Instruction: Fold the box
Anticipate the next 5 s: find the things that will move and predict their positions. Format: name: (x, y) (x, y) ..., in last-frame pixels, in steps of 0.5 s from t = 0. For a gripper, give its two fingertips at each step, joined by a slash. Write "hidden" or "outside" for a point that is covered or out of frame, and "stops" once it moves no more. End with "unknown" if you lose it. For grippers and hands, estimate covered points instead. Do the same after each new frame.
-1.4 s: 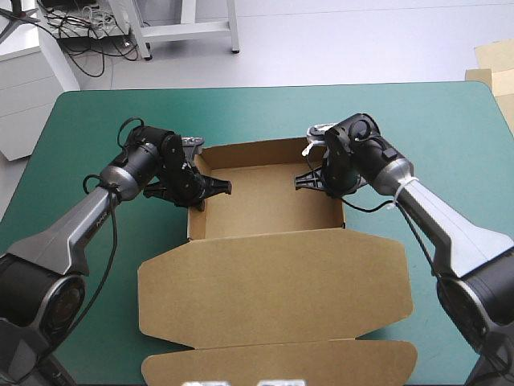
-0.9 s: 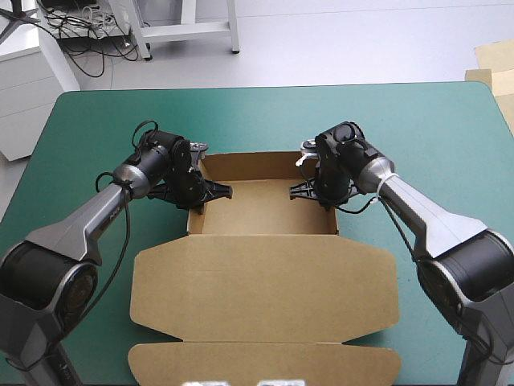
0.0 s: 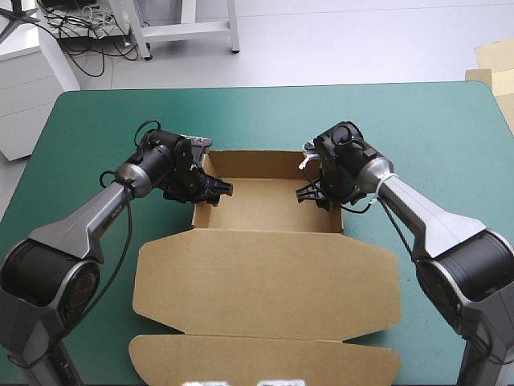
brown cardboard box with open lid: (267, 272) (267, 272) (267, 272) (267, 272) (267, 271) (269, 269) (314, 254) (432, 227) (451, 239) stops
left gripper: (186, 202)/(214, 204) (185, 167)/(213, 171) (160, 153)/(190, 157) (122, 153)/(154, 156) (90, 199)/(122, 204) (66, 270)/(98, 277) (55, 324)/(89, 330) (53, 331)/(87, 337) (53, 331)/(87, 337) (53, 330)/(87, 336) (56, 327)/(90, 333)
right gripper: (324, 209)/(346, 203) (323, 172)/(346, 167) (324, 167)/(349, 162) (328, 181)/(355, 178) (332, 196)/(349, 194) (336, 205)/(343, 205) (341, 200)/(348, 200) outside outside outside outside

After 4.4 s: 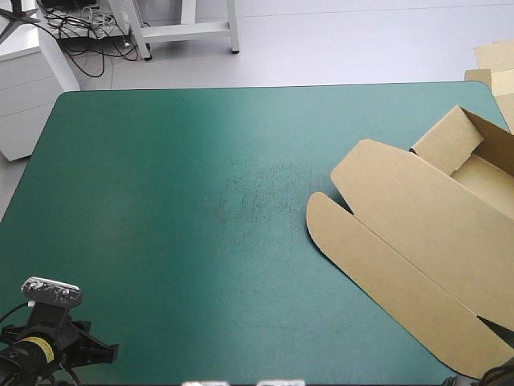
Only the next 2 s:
left gripper: (52, 331)/(86, 337) (55, 327)/(88, 333) (62, 326)/(95, 332) stops
right gripper: outside outside (463, 271)/(508, 273) (448, 314)/(490, 317) (440, 330)/(481, 333)

